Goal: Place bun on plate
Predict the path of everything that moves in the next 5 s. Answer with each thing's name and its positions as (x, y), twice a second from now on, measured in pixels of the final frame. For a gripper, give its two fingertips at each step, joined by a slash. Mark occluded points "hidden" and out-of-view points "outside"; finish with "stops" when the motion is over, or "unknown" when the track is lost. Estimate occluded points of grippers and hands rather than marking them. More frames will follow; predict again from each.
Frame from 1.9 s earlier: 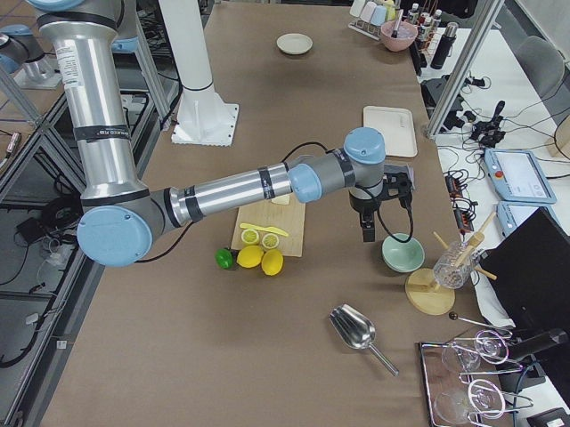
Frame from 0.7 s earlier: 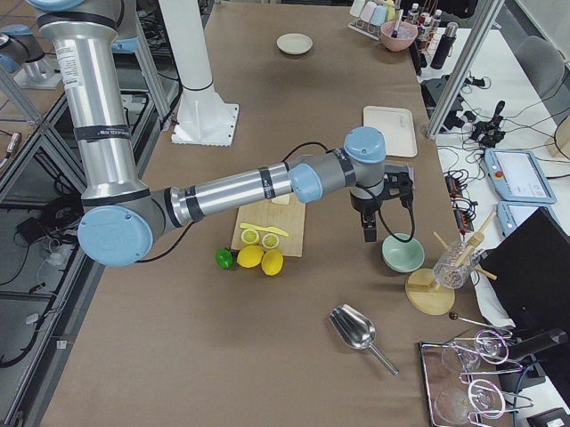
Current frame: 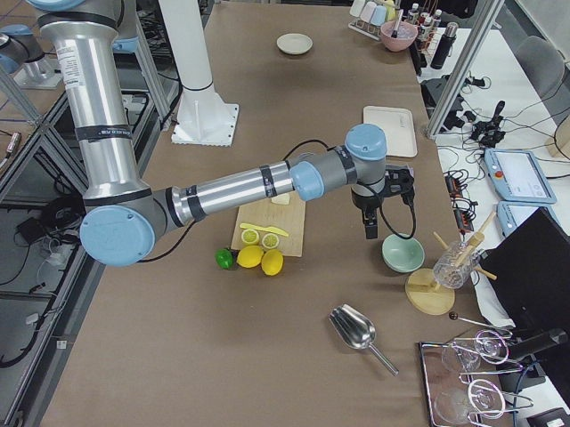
cream round plate: (294, 44) (294, 44) (294, 44) (294, 44) (294, 44) (294, 44) (298, 42) (307, 40) (316, 37) (328, 40) (344, 52)
robot's left gripper: outside outside/(339, 4) (326, 13)/(323, 19) (318, 27)/(314, 33) (312, 35)/(307, 41) (307, 36)/(302, 41) (303, 37)/(299, 40) (301, 38)/(301, 38) (308, 32)/(308, 32) (331, 28)/(331, 28) (344, 40)/(344, 40)
robot's right gripper: (367, 209)/(371, 236) (369, 204)/(373, 231) (371, 202)/(376, 228) (375, 193)/(381, 220) (375, 189)/(381, 215) (375, 187)/(382, 213) (374, 186)/(381, 212) (376, 186)/(384, 211) (373, 186)/(382, 209) (370, 179)/(378, 202) (371, 170)/(378, 194)

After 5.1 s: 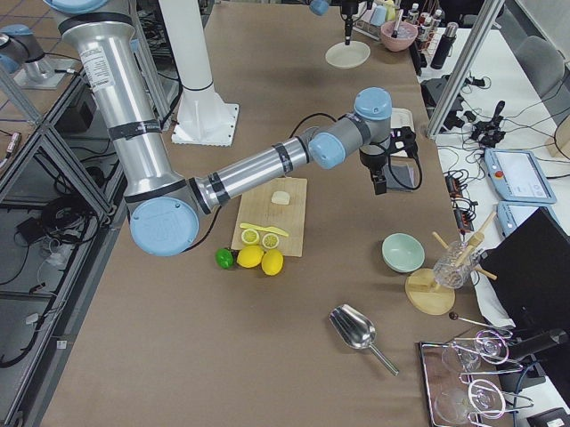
cream round plate: (347, 54) (337, 76) (326, 98) (315, 119) (316, 125) stops
robot's left gripper: (344, 46)/(344, 46) (335, 78)/(334, 78) (319, 99)/(319, 100) (311, 108)/(311, 109) (317, 100)/(316, 103) (338, 70)/(337, 73) (354, 39)/(351, 42) (360, 28)/(356, 33) stops
robot's right gripper: (372, 169)/(378, 193) (372, 168)/(379, 192) (370, 167)/(376, 191) (369, 168)/(375, 192) (369, 164)/(374, 188) (359, 153)/(363, 175) (344, 161)/(347, 182) (323, 176)/(326, 198) (305, 184)/(303, 204) (291, 181)/(288, 200) (284, 185)/(282, 203)

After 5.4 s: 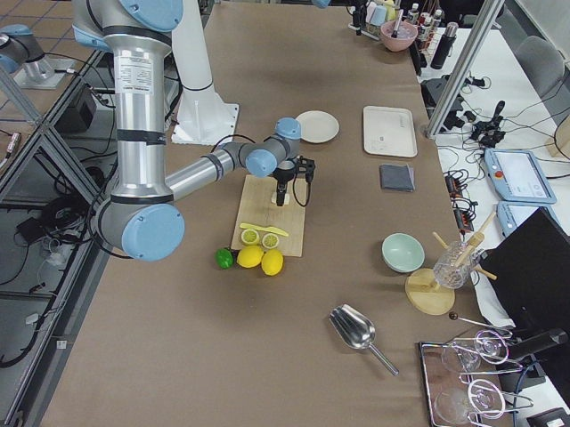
pale bun: (281, 197) (283, 197) (291, 184) (310, 145) (321, 120) (319, 114) (319, 115) (319, 118) (321, 121) (322, 125) (322, 127)
robot's left gripper: (361, 30)/(356, 36) (359, 30)/(355, 37) (360, 29)/(355, 36) (359, 23)/(355, 30) (357, 18)/(353, 25) (355, 17)/(353, 24) (354, 15)/(352, 22) stops
robot's right gripper: (282, 188)/(280, 205) (281, 191)/(280, 203) (290, 188)/(290, 191) (315, 143)/(315, 145) (323, 113)/(323, 114) (320, 111)/(320, 112) (315, 111)/(315, 113) (317, 115)/(317, 117) (315, 113)/(319, 123) (314, 106)/(319, 122) (325, 101)/(330, 118)

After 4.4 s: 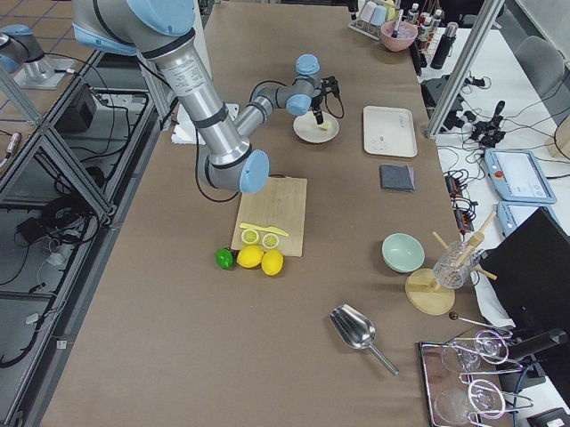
robot's left gripper: (354, 13)/(351, 21) (354, 12)/(352, 20) outside/(353, 6) outside outside outside outside outside stops
robot's right gripper: (314, 107)/(319, 123) (322, 101)/(327, 118) (343, 106)/(348, 124) (360, 121)/(367, 140) (368, 151)/(380, 171) (370, 180)/(381, 203) (368, 200)/(377, 224) (370, 206)/(379, 231) (373, 210)/(380, 235) stops

